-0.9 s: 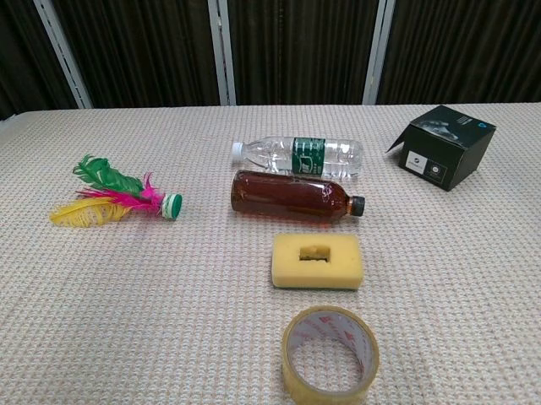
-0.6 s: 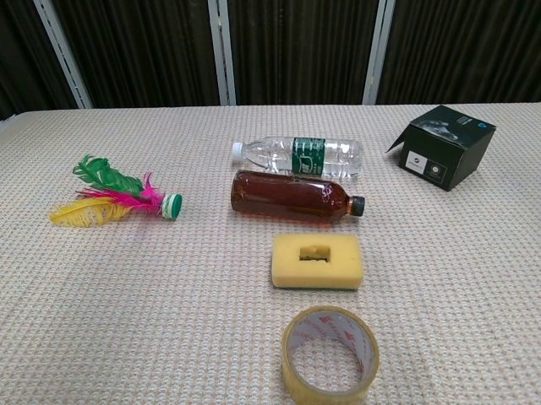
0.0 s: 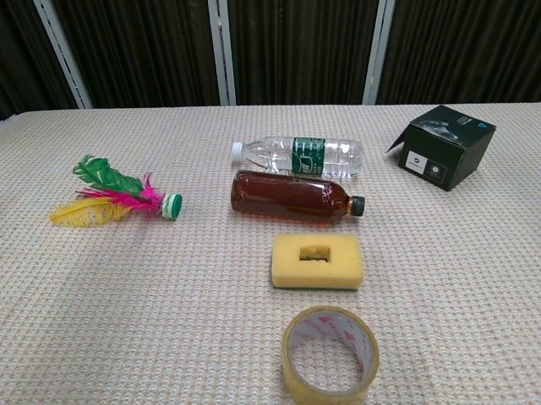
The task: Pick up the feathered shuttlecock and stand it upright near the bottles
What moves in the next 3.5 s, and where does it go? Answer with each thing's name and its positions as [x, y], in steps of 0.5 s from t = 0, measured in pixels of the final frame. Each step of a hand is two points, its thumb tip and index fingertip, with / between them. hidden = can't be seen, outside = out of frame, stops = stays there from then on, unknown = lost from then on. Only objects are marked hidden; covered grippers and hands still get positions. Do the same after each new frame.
feathered shuttlecock: [118, 196] [118, 196] [118, 196] [120, 197] [114, 176] [165, 149] [205, 163] [204, 166]
left robot hand: outside [42, 223]/[43, 192] [83, 217]/[85, 195] [101, 219]/[98, 194] [85, 189]/[79, 171] [133, 150]/[132, 133] [185, 154]/[194, 108] [155, 145]/[156, 34]

